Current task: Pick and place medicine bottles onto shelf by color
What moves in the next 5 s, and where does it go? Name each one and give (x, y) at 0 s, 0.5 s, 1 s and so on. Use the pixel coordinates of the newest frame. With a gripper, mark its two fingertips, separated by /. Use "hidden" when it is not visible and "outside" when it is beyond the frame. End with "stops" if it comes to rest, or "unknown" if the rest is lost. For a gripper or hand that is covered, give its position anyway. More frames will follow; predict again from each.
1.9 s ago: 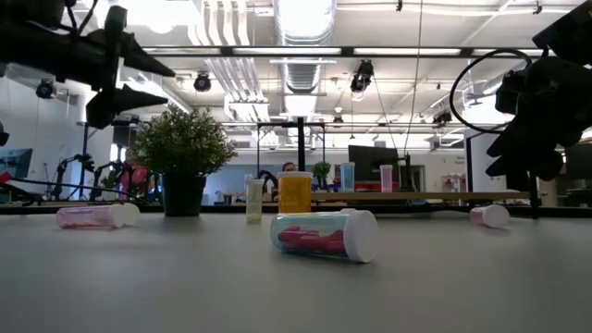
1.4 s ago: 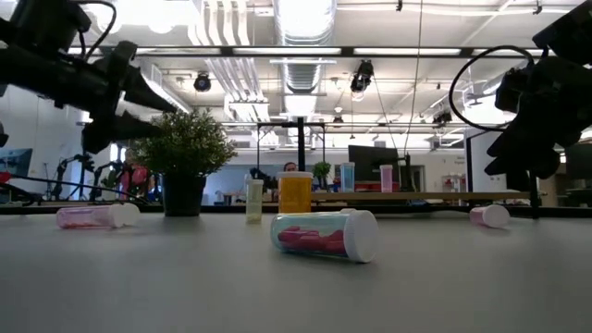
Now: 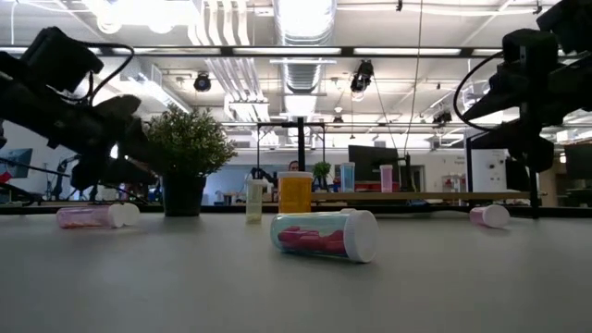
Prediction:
orange pill bottle with white cap: (295, 197) (295, 197) (295, 197) (295, 197) (295, 197) (295, 197) (295, 197) (295, 197) (295, 197) (296, 196) (308, 189)
robot's left gripper: (156, 173)/(167, 159) (162, 139)/(169, 119) (161, 120)/(165, 98) (161, 126)/(167, 104) (162, 132)/(168, 112) (162, 136)/(169, 116) stops
robot's right gripper: (464, 139)/(470, 162) (457, 138)/(463, 158) (451, 129)/(459, 151) (430, 81)/(437, 106) (404, 113)/(427, 124) (368, 121)/(396, 125) (314, 141)/(351, 144) (276, 158)/(337, 160) (269, 174)/(328, 176) (281, 184)/(316, 185) (284, 167)/(316, 169)

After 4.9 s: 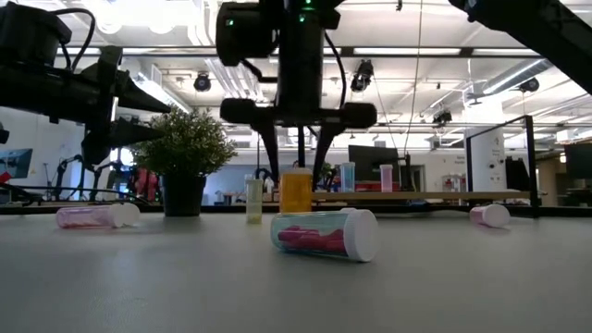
orange pill bottle with white cap: (296, 193) (355, 172) (414, 151) (428, 167) (421, 177) stops
robot's right gripper: (281, 177)/(313, 179) (337, 131)/(365, 129) (406, 132)/(429, 132) (426, 162)/(444, 163) (410, 171)/(427, 171) (416, 172)/(432, 171) (417, 172)/(433, 172) (408, 154)/(436, 153) (365, 125)/(401, 128) (345, 122)/(382, 127) (313, 127)/(361, 134)

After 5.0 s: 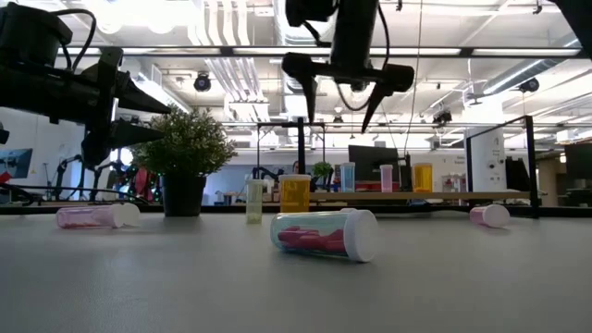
slim pale yellow pill bottle: (253, 201) (253, 201) (253, 201) (253, 201) (253, 201) (254, 201) (254, 201) (254, 201) (247, 173) (265, 127) (318, 99)
robot's right gripper: (313, 127)/(361, 134) (294, 143)/(349, 152) (274, 149)/(329, 154) (248, 159)/(295, 164) (231, 162)/(272, 163) (234, 186)/(274, 184) (243, 186)/(267, 184) (249, 186)/(262, 186) (243, 169)/(257, 170) (250, 104)/(264, 109) (317, 78)/(330, 81)

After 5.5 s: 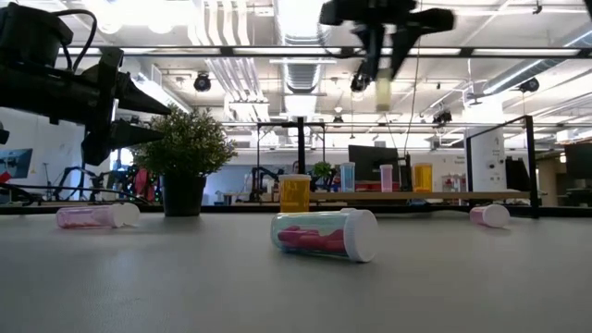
slim pale yellow pill bottle: (383, 91) (407, 106) (431, 121) (451, 136) (451, 151) (457, 157) (457, 172) (455, 178) stops
robot's right gripper: (377, 80)/(391, 81) (450, 95)/(468, 94) (457, 112)/(472, 111) (450, 131)/(460, 130) (450, 144)/(458, 142) (456, 148)/(465, 146) (454, 165)/(463, 163) (452, 172)/(461, 170) (451, 172)/(461, 170) (448, 167)/(465, 164) (442, 145)/(463, 143)

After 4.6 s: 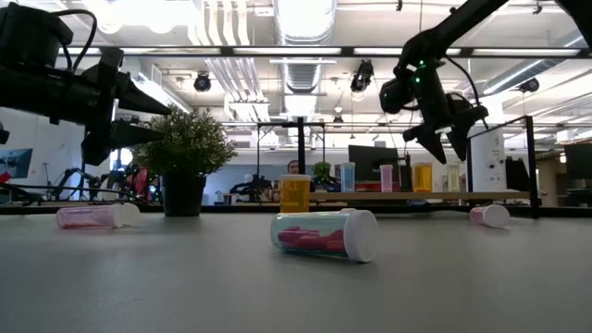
orange pill bottle with white cap: (294, 199) (294, 199) (294, 199) (294, 199) (294, 199) (294, 199) (294, 199) (294, 199) (294, 198) (313, 180) (345, 151)
robot's right gripper: (447, 163)/(465, 160) (439, 138)/(461, 137) (411, 105)/(434, 109) (379, 100)/(413, 106) (319, 118)/(359, 132) (278, 149)/(322, 165) (274, 160)/(317, 173) (268, 184)/(311, 194) (274, 188)/(305, 193) (278, 187)/(302, 191) (329, 143)/(354, 147)

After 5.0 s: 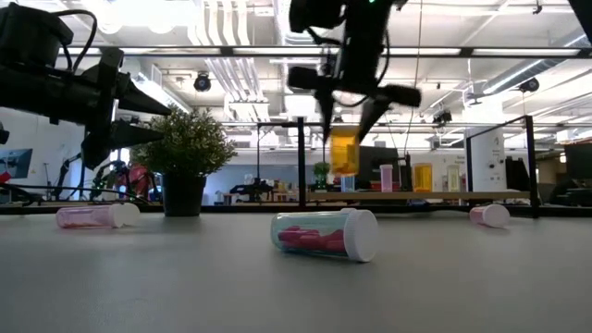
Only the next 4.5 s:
orange pill bottle with white cap: (345, 151) (403, 134) (437, 154) (434, 161) (432, 169) (430, 176) stops
robot's right gripper: (329, 143)/(354, 147) (390, 131)/(414, 131) (426, 151)/(449, 150) (429, 167)/(449, 167) (423, 172)/(444, 173) (422, 172)/(443, 173) (416, 165)/(447, 165) (419, 112)/(456, 115) (451, 96)/(498, 101) (480, 91)/(538, 96)

